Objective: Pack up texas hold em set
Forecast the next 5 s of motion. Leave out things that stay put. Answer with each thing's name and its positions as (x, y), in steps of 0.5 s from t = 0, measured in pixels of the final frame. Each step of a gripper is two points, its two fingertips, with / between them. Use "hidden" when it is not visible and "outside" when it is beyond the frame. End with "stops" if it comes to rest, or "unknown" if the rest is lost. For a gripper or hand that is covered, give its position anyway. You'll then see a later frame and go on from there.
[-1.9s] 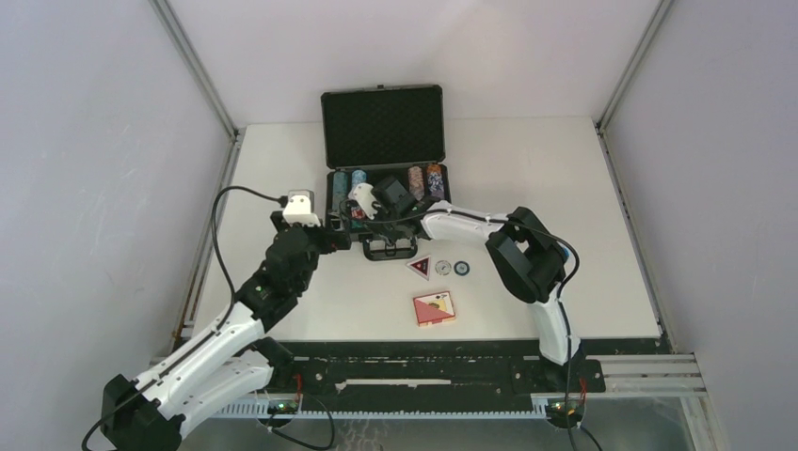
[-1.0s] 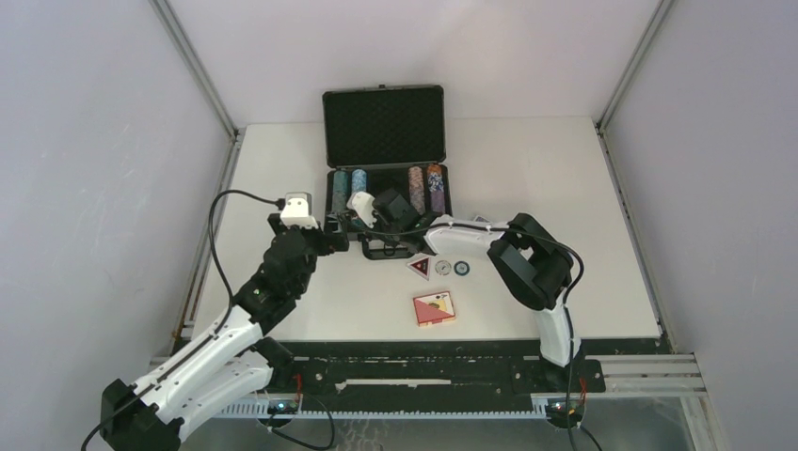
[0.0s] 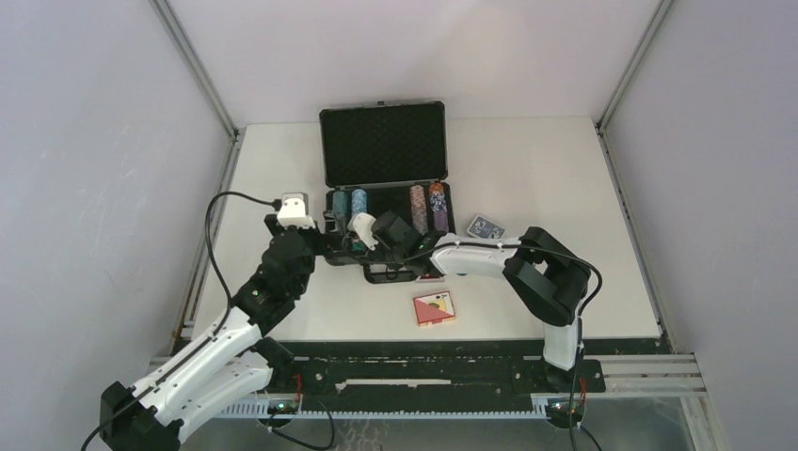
blue round button: hidden hidden hidden (559, 255) (559, 255) (559, 255) (559, 255) (558, 254) (556, 252) (548, 249) (534, 234)
robot's left gripper: (302, 219)/(339, 217) (295, 219)/(331, 213) (289, 201)/(323, 186) (307, 180)/(341, 166) stops
robot's right gripper: (383, 259)/(386, 253) (387, 249)/(407, 226) (474, 195)/(508, 200) (539, 234)/(567, 254) (551, 256)/(573, 277) (553, 240)/(571, 258) (554, 246)/(570, 262) (550, 243)/(569, 260) (552, 245)/(565, 256) (544, 244)/(559, 255) (529, 227)/(544, 236)

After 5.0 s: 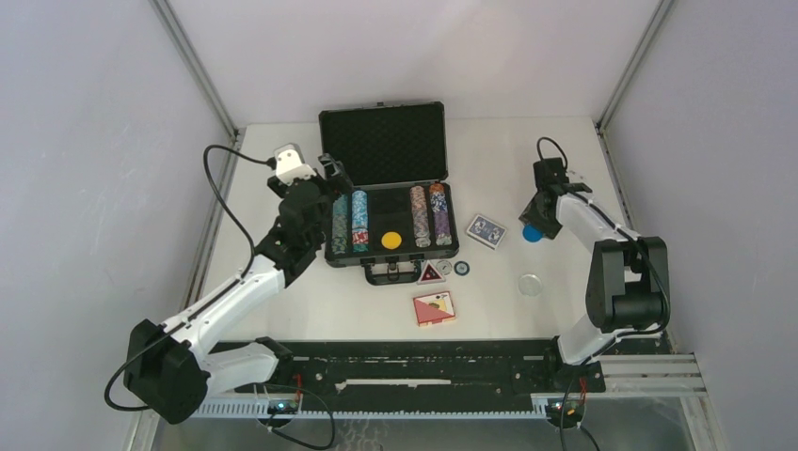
blue round button: (532, 233) (488, 195) (438, 187) (407, 188) (393, 198) (388, 202) (388, 204) (388, 204) (390, 203) stops
robot's left gripper: (305, 176)/(337, 162) (307, 185)/(339, 171) (284, 199)/(315, 182) (279, 224)/(309, 207) (279, 231)/(308, 214) (281, 231)/(310, 214) stops
robot's right gripper: (527, 225)/(542, 235) (482, 188)/(498, 194) (427, 178)/(444, 182) (398, 183)/(414, 185) (385, 197)/(401, 197) (373, 196)/(400, 195) (384, 195)/(385, 194) (389, 202)/(390, 202) (374, 181)/(375, 181) (382, 204)/(383, 204) (379, 195)/(383, 195)

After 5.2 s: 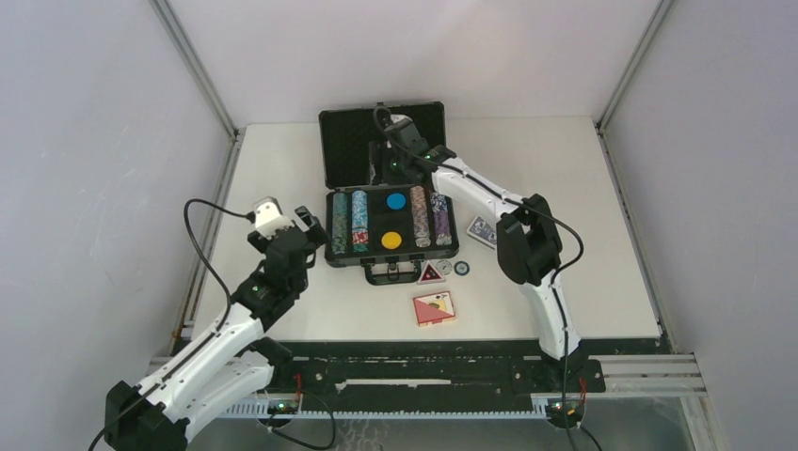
robot's right gripper: (370, 179)/(395, 178) (383, 195)/(411, 196) (381, 200)/(407, 201) (379, 202)/(405, 201) (365, 210)/(390, 207) (365, 204)/(391, 200) (368, 213)/(392, 209) (369, 213)/(394, 209) (370, 191)/(392, 188) (378, 192)/(399, 188) (380, 199)/(404, 195)

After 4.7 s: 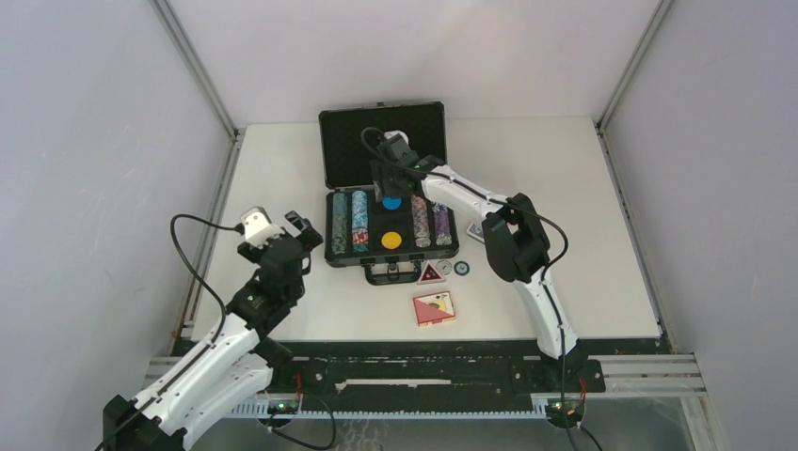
robot's left gripper: (273, 239)/(303, 220) (272, 239)/(302, 219) (273, 239)/(303, 219) (273, 239)/(303, 220) (273, 239)/(303, 219) (272, 239)/(302, 219) (272, 239)/(303, 219) (279, 238)/(310, 219) (298, 228)/(330, 218) stops
robot's right gripper: (379, 195)/(402, 191) (379, 201)/(403, 196) (376, 203)/(400, 198) (375, 204)/(398, 199) (373, 212)/(396, 205) (373, 204)/(397, 196) (395, 199)/(419, 192) (475, 214)/(508, 218) (473, 230)/(503, 221) (473, 232)/(500, 220) (479, 234)/(499, 225)

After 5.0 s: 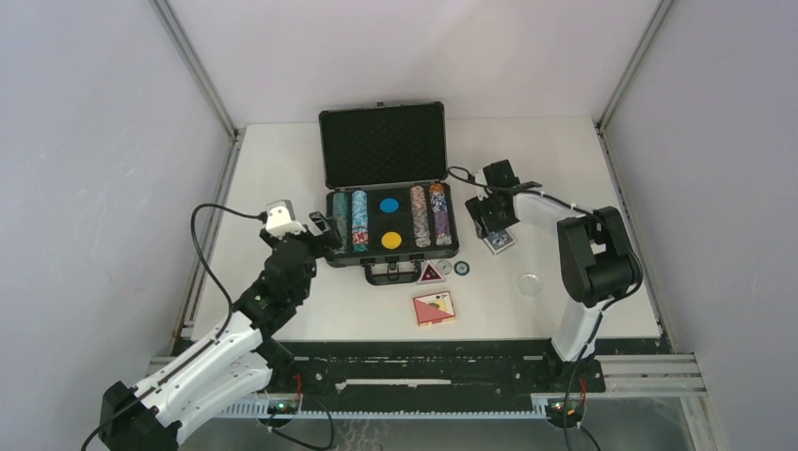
blue card deck: (496, 237) (478, 238) (448, 250) (434, 245) (434, 245) (433, 242) (427, 224) (406, 208) (392, 195) (390, 187) (389, 195)
robot's left gripper: (300, 227)/(332, 217) (335, 208)/(367, 206) (387, 229)/(407, 231) (415, 237)/(427, 237) (428, 243)/(438, 244) (438, 249)/(439, 250) (426, 226)/(427, 226) (389, 193)/(391, 192) (382, 198)/(385, 197) (382, 188)/(384, 186) (383, 196)/(385, 195)
robot's right gripper: (480, 235)/(500, 225) (451, 237)/(470, 221) (437, 253)/(453, 232) (427, 260)/(441, 237) (428, 260)/(442, 236) (431, 261)/(445, 237) (428, 251)/(451, 222) (470, 212)/(503, 204) (466, 213)/(498, 207) (464, 215)/(495, 209) (461, 217)/(493, 211)

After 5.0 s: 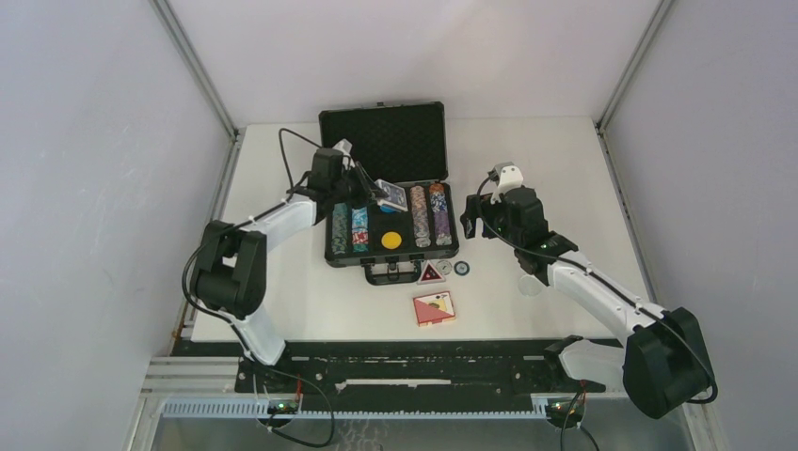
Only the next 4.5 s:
robot's left gripper: (383, 197)/(385, 195) (370, 212)/(390, 202) (341, 200)/(370, 191) (364, 195)/(392, 189) (371, 201)/(398, 195) (372, 197)/(400, 191) (358, 203)/(390, 198) (338, 230)/(369, 224) stops
robot's right gripper: (461, 217)/(492, 211) (460, 219)/(491, 213) (457, 221)/(487, 214) (456, 222)/(486, 215) (456, 224)/(486, 217) (454, 226)/(483, 219) (425, 265)/(455, 250) (430, 312)/(441, 302) (417, 319)/(418, 318) (407, 311)/(425, 281)

